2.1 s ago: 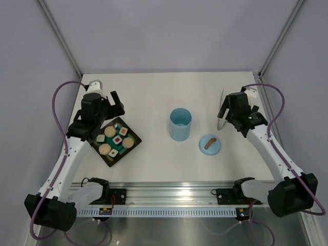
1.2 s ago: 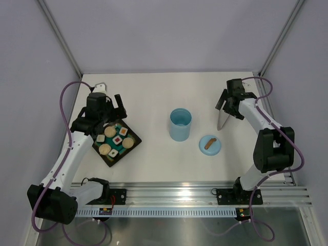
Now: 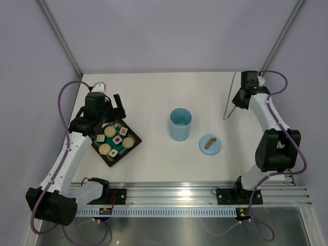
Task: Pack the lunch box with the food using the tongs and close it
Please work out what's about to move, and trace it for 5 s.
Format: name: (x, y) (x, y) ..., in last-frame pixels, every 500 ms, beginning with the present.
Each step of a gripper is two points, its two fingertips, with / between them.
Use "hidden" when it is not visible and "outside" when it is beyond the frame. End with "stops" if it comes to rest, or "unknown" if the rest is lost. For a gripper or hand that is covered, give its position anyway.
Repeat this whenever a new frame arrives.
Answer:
metal tongs: (234, 94) (196, 85) (158, 99) (143, 94) (144, 101) (139, 107) (139, 107) (139, 107) (139, 107) (139, 107) (135, 106)
robot's left gripper: (106, 115)/(124, 111) (100, 113)/(119, 107) (94, 115)/(112, 107) (92, 117)/(111, 108) (92, 119)/(110, 110) (94, 121)/(112, 112) (110, 112)/(128, 107) (127, 112)/(143, 109) (135, 107)/(150, 103) (134, 110)/(149, 106) (132, 114)/(147, 110)
robot's right gripper: (236, 105)/(236, 105) (196, 96)/(196, 96) (168, 111)/(168, 111) (149, 100)/(149, 100) (152, 109)/(152, 109) (142, 106)/(153, 107) (167, 71)/(183, 74) (196, 88)/(214, 92) (203, 99)/(222, 103) (203, 107)/(221, 111) (202, 109)/(220, 114)

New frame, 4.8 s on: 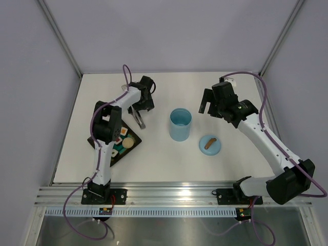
metal tongs: (134, 107) (136, 106) (147, 105) (147, 105) (147, 105) (147, 105) (146, 106) (146, 106) (146, 106) (141, 106) (131, 116)
robot's left gripper: (132, 114)/(147, 110) (135, 111)/(150, 108) (141, 104)/(157, 103) (139, 107)/(155, 105) (140, 112)/(155, 110) (141, 110)/(154, 108) (143, 110)/(149, 109) (138, 111)/(153, 109) (144, 110)/(149, 109) (140, 101)/(143, 101) (128, 116)/(132, 116)
robot's right gripper: (202, 108)/(220, 112) (202, 110)/(220, 114) (203, 112)/(221, 117) (203, 112)/(221, 118) (203, 112)/(221, 118) (203, 113)/(221, 118) (203, 113)/(220, 118) (202, 112)/(219, 118) (202, 113)/(219, 118) (203, 113)/(221, 118) (202, 124)/(218, 128)

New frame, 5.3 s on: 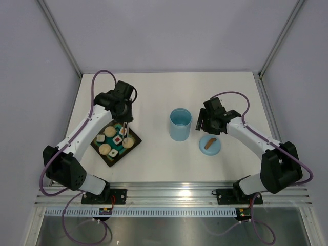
metal tongs: (125, 122) (120, 116) (119, 120) (118, 124) (118, 128) (118, 131) (119, 133) (119, 135) stops
blue cylindrical lunch box: (180, 125) (174, 123) (169, 121) stops
robot's left gripper: (124, 121)/(129, 121) (120, 124)/(126, 124) (118, 131)/(124, 131) (114, 133)/(124, 132) (114, 136)/(125, 136) (113, 138)/(123, 137) (114, 139)/(125, 138) (115, 141)/(124, 140) (115, 141)/(123, 141) (113, 144)/(123, 143) (114, 143)/(121, 142)
robot's right gripper: (197, 129)/(209, 132) (185, 124)/(196, 127) (179, 116)/(191, 119) (187, 109)/(201, 113) (188, 112)/(203, 115) stops

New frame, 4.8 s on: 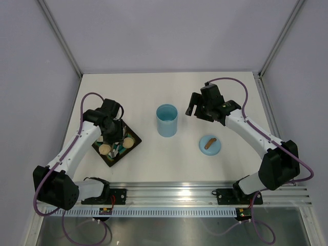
metal tongs: (119, 138) (118, 130) (118, 124) (126, 122) (138, 117) (143, 113) (141, 114) (125, 130) (122, 140) (123, 143) (123, 143)
blue cylindrical lunch box: (167, 120) (167, 120) (165, 120) (162, 120) (159, 120) stops
sushi piece with orange centre: (124, 132) (124, 123) (126, 117) (135, 114) (151, 108) (157, 112) hidden hidden hidden hidden hidden
robot's left gripper: (114, 144)/(122, 143) (112, 130)/(119, 129) (114, 127)/(120, 125) (121, 124)/(127, 124) (132, 117)/(139, 117) (138, 116)/(147, 117) (141, 116)/(144, 116) (122, 128)/(126, 128) (118, 146)/(125, 145) (117, 146)/(127, 145) (116, 149)/(127, 148)
robot's right gripper: (187, 113)/(201, 117) (186, 114)/(200, 118) (182, 120)/(196, 124) (171, 119)/(184, 122) (184, 111)/(199, 115) (186, 114)/(200, 118) stops

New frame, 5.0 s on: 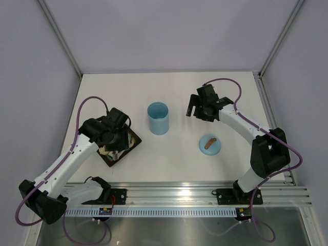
metal tongs: (122, 143) (121, 143) (119, 141) (123, 119) (141, 114) (144, 115) (141, 116) (132, 122) (119, 133) (114, 139) (115, 141)
round tan biscuit: (128, 142) (129, 142) (127, 137) (135, 106) (157, 103) (159, 109) (160, 117) (160, 121) stops
robot's left gripper: (116, 149)/(127, 148) (120, 149)/(125, 148) (119, 145)/(123, 145) (123, 120)/(127, 120) (142, 115)/(145, 115) (143, 118)/(148, 117) (143, 118)/(147, 118) (122, 120)/(124, 120) (110, 140)/(116, 138) (110, 146)/(119, 143) (111, 149)/(121, 145)

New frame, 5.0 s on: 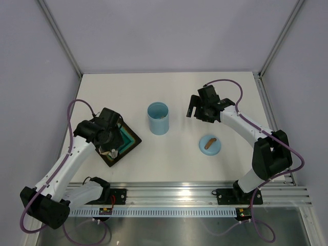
metal tongs: (115, 141) (115, 141) (114, 141) (113, 142) (114, 142) (116, 136) (124, 122) (142, 115) (143, 113) (125, 120) (109, 128)
sushi piece with red centre: hidden hidden hidden hidden hidden hidden (133, 112) (153, 106) (156, 115) stops
robot's left gripper: (110, 149)/(121, 145) (111, 149)/(122, 145) (110, 149)/(120, 144) (109, 149)/(120, 145) (112, 151)/(120, 148) (114, 141)/(119, 139) (125, 121)/(131, 120) (139, 117)/(145, 117) (139, 116)/(149, 116) (119, 119)/(128, 118) (104, 136)/(114, 133)

